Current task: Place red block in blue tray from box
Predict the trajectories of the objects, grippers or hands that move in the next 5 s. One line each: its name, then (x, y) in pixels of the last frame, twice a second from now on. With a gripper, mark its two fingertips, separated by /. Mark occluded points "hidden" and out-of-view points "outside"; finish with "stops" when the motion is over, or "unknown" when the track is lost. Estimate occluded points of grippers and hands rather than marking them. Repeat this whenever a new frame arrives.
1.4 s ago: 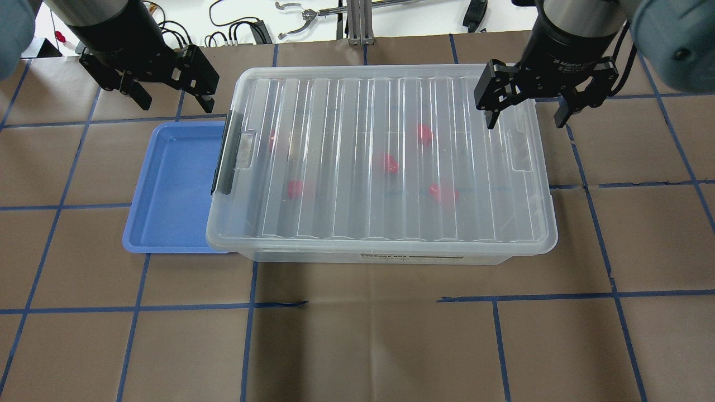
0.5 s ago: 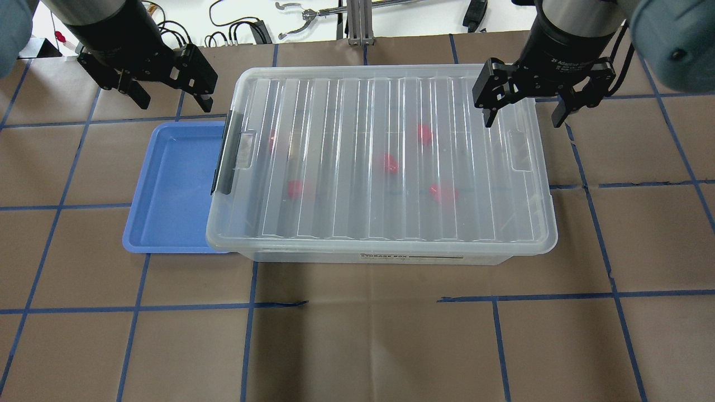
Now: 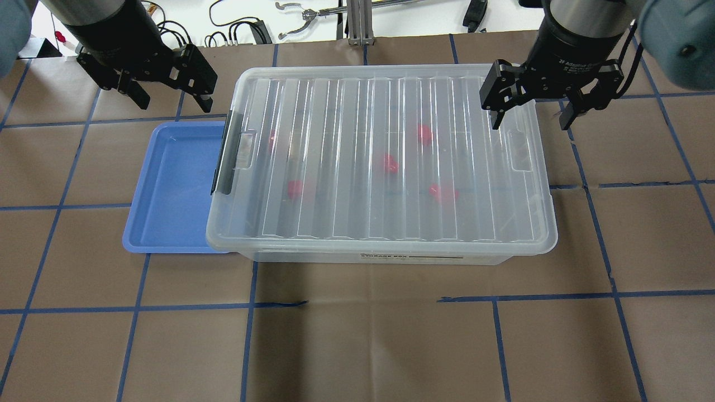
clear plastic box lid: (382, 156) (382, 156) (382, 156) (382, 156) (382, 156) (382, 156) (384, 156) (391, 156) (406, 155) (427, 154) (450, 154)
robot's right gripper: (496, 124)/(559, 125) (502, 119)/(565, 120) (541, 118)/(603, 120) (558, 150)/(614, 155) (543, 170)/(595, 173) (531, 165)/(581, 165) (534, 160)/(583, 157) (543, 162)/(591, 155) (555, 158)/(603, 149) (576, 155)/(624, 146) (599, 156)/(648, 147)

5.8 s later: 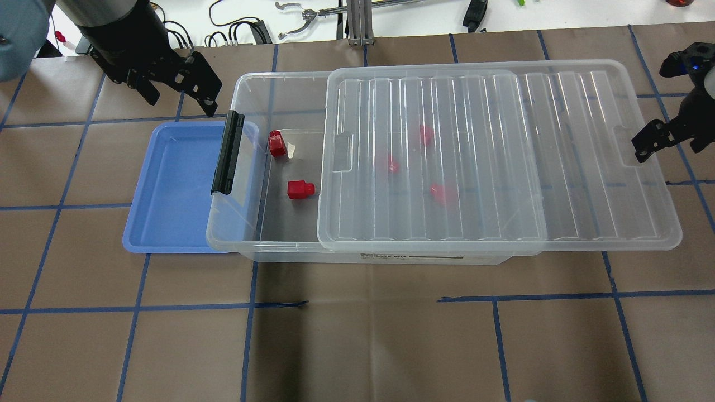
clear plastic box lid: (493, 154) (511, 156) (517, 154) stops
robot's left gripper: (158, 101)/(212, 112) (178, 99)/(218, 124) (198, 101)/(222, 137) (207, 103)/(223, 142) (216, 107)/(227, 146) (230, 115)/(233, 155) (265, 129)/(262, 167) (278, 136)/(275, 174) (285, 153)/(284, 191) (290, 165)/(290, 202) (293, 171)/(292, 206)
robot's right gripper: (642, 157)/(693, 149) (662, 159)/outside (674, 152)/outside (670, 118)/outside (597, 88)/(661, 83) (516, 89)/(584, 85) (491, 103)/(556, 99) (495, 112)/(559, 109) stops

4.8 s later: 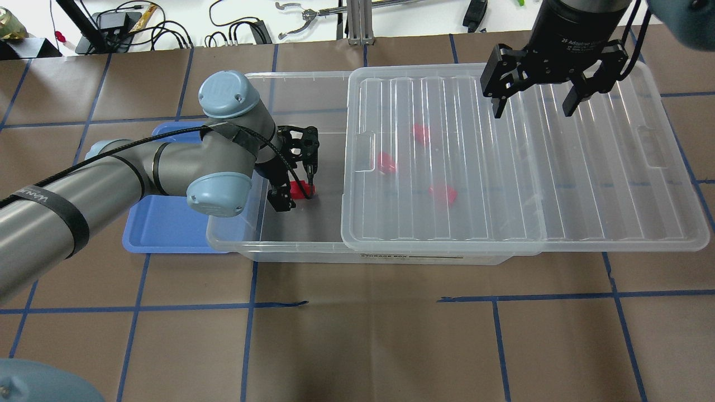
red block: (301, 190) (301, 190) (301, 192) (289, 182) (272, 169) (235, 149) (186, 139) (173, 147) (178, 152) (186, 158) (192, 165)
robot's left gripper: (292, 169)/(291, 205) (297, 172)/(296, 206) (303, 186)/(302, 208) (295, 183)/(294, 197) (275, 165)/(274, 180) (241, 146)/(241, 164) (183, 134)/(184, 151) (174, 142)/(172, 158) (180, 148)/(179, 162) (189, 154)/(188, 167) (194, 160)/(193, 173)
robot's right gripper: (499, 113)/(563, 112) (500, 114)/(564, 112) (499, 113)/(564, 112) (501, 112)/(565, 111) (545, 100)/(610, 100) (600, 95)/(664, 94) (685, 100)/outside (712, 128)/outside (710, 155)/outside (696, 168)/outside (686, 169)/outside

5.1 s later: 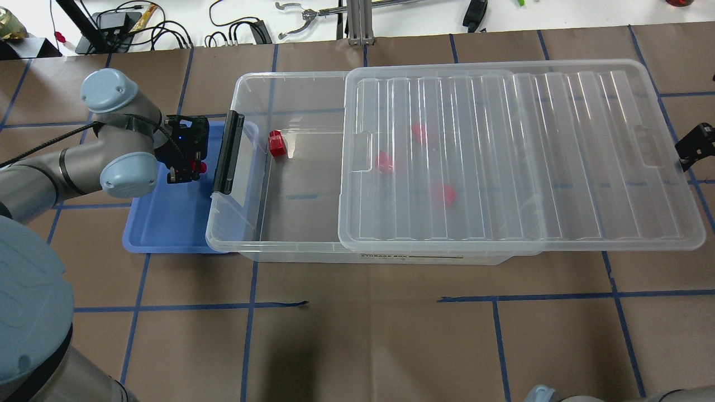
clear plastic box lid: (513, 154) (496, 154) (473, 156) (456, 155) (440, 154) (424, 154) (408, 154) (394, 154) (387, 154) stops
robot's left gripper: (196, 164)/(195, 177) (202, 173)/(201, 190) (203, 164)/(202, 193) (191, 159)/(191, 189) (181, 140)/(182, 174) (186, 121)/(193, 157) (168, 107)/(195, 142) (154, 107)/(200, 129) (160, 114)/(214, 124) (165, 119)/(220, 126) (166, 120)/(221, 127)
robot's right gripper: (682, 168)/outside (663, 171)/(713, 173) (641, 174)/(691, 175) (626, 173)/(674, 175) (606, 171)/(654, 171) (591, 170)/(638, 169) (574, 169)/(621, 168) (559, 167)/(605, 167) (555, 161)/(601, 159) (570, 127)/(623, 124) (542, 105)/(603, 105)

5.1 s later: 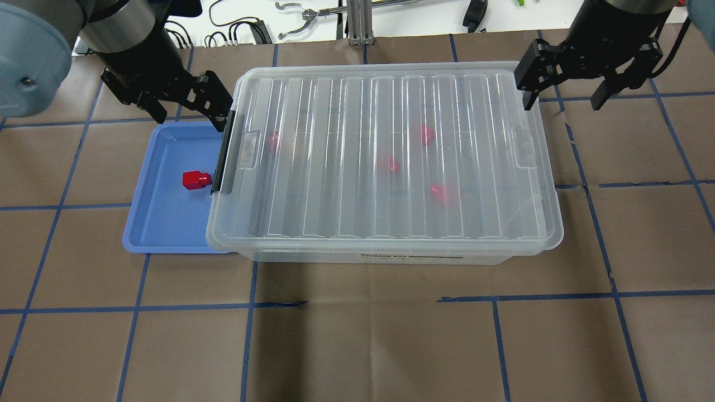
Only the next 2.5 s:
robot's right gripper: (529, 106)/(591, 106) (504, 116)/(569, 115) (498, 119)/(564, 118) stops

